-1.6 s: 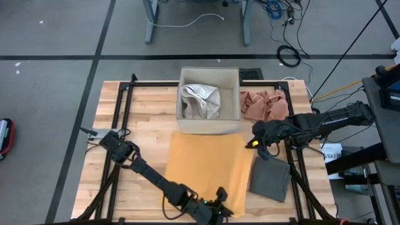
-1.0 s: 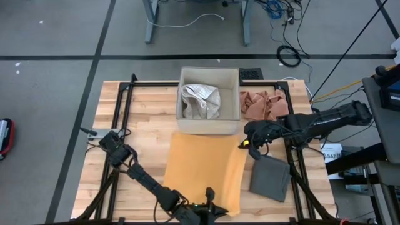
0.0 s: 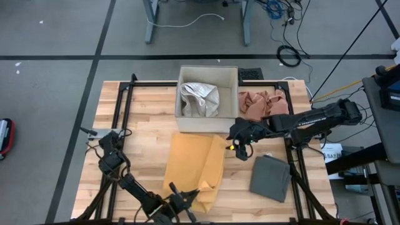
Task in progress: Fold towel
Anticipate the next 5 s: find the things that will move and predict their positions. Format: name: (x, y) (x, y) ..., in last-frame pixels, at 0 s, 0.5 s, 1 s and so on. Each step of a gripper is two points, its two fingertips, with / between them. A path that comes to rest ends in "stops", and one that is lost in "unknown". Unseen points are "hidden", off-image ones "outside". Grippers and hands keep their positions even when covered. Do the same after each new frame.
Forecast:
robot's left gripper: (200, 190)/(200, 190) (193, 187)/(193, 187) (194, 192)/(194, 192) (192, 198)/(194, 203) (197, 201)/(198, 207) (195, 203)/(197, 209) (197, 207)/(198, 212) (196, 210)/(197, 215) (197, 207)/(198, 213) (201, 205)/(202, 210) (203, 203)/(204, 208)
robot's right gripper: (226, 148)/(227, 140) (229, 166)/(226, 157) (226, 160)/(223, 152) (222, 156)/(220, 150) (217, 155)/(217, 153) (212, 149)/(212, 149) (201, 145)/(200, 144) (206, 149)/(202, 141) (222, 187)/(218, 178) (216, 201)/(214, 194) (206, 193)/(205, 188)

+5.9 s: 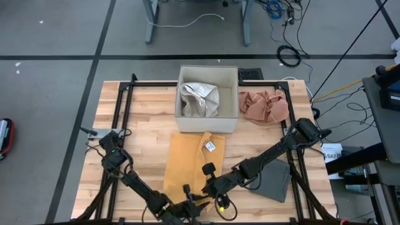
robot's left gripper: (209, 198)/(210, 203) (200, 192)/(202, 197) (200, 194)/(202, 199) (208, 191)/(208, 196) (208, 191)/(207, 196) (202, 191)/(201, 195) (199, 190)/(199, 190) (208, 186)/(208, 186) (216, 178)/(216, 178) (205, 186)/(205, 187) (194, 179)/(195, 181)
robot's right gripper: (202, 191)/(202, 190) (211, 189)/(211, 188) (219, 197)/(218, 196) (220, 201)/(216, 194) (229, 205)/(225, 197) (228, 207)/(224, 199) (222, 214)/(218, 207) (215, 210)/(211, 203) (216, 217)/(212, 209) (224, 214)/(221, 206) (225, 214)/(221, 207)

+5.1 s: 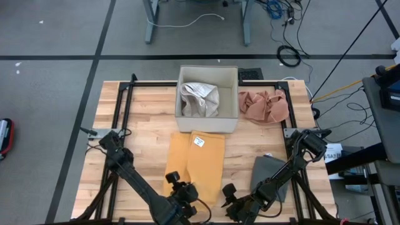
robot's left gripper: (191, 181)/(192, 183) (186, 177)/(187, 178) (184, 182)/(185, 183) (180, 180)/(181, 182) (178, 181)/(181, 188) (176, 183)/(180, 191) (198, 201)/(197, 211) (199, 205)/(197, 212) (199, 201)/(197, 206) (202, 194)/(201, 198) (206, 201)/(206, 202)

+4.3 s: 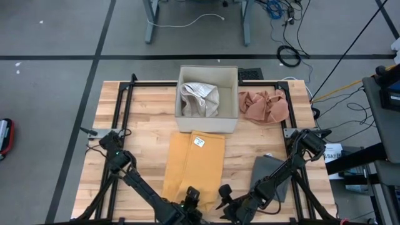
orange towel: (194, 171) (194, 171) (197, 171) (198, 172) (198, 172) (198, 172) (198, 173) (198, 173) (198, 173) stops
robot's left gripper: (200, 199)/(198, 204) (204, 197)/(204, 198) (213, 204)/(213, 204) (221, 205)/(221, 205) (215, 194)/(215, 198) (219, 191)/(219, 192) (221, 193)/(221, 193) (220, 189)/(220, 189) (218, 189)/(218, 189) stops
robot's right gripper: (220, 217)/(216, 209) (219, 217)/(216, 209) (225, 212)/(222, 204) (231, 215)/(228, 207) (232, 216)/(229, 209) (223, 222)/(219, 214) (220, 216)/(216, 209) (219, 206)/(218, 203) (217, 203)/(215, 199) (216, 200)/(216, 200) (222, 206)/(222, 206)

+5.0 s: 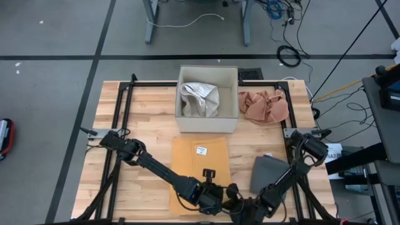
robot's left gripper: (216, 188)/(216, 188) (216, 188)/(216, 188) (216, 188)/(216, 188) (214, 196)/(214, 196) (217, 203)/(217, 203) (221, 210)/(221, 210) (225, 215)/(225, 215) (226, 214)/(224, 221) (219, 192)/(219, 199) (220, 182)/(219, 188) (221, 172)/(219, 178)
robot's right gripper: (222, 206)/(222, 206) (226, 211)/(226, 211) (227, 212)/(227, 212) (225, 212)/(224, 209) (224, 219)/(221, 214) (232, 218)/(231, 213) (234, 216)/(233, 212) (230, 207)/(229, 203) (225, 189)/(224, 185) (222, 187)/(221, 183) (227, 180)/(226, 177)

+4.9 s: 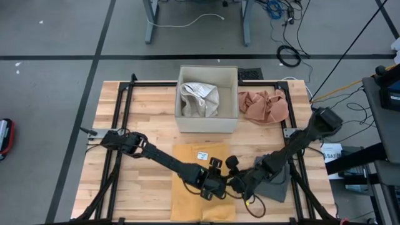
robot's left gripper: (221, 174)/(219, 180) (223, 162)/(222, 168) (231, 152)/(230, 157) (229, 140)/(228, 145) (226, 140)/(225, 146) (195, 139)/(194, 146) (185, 154)/(185, 160) (185, 155)/(185, 160) (186, 154)/(186, 159) (185, 153)/(186, 159) (184, 151)/(184, 156)
robot's right gripper: (225, 183)/(223, 179) (235, 168)/(234, 164) (236, 169)/(234, 165) (236, 169)/(235, 165) (237, 169)/(235, 165) (236, 169)/(234, 165) (223, 162)/(222, 158) (205, 152)/(204, 148) (203, 150)/(202, 146) (204, 147)/(204, 147) (209, 146)/(209, 146)

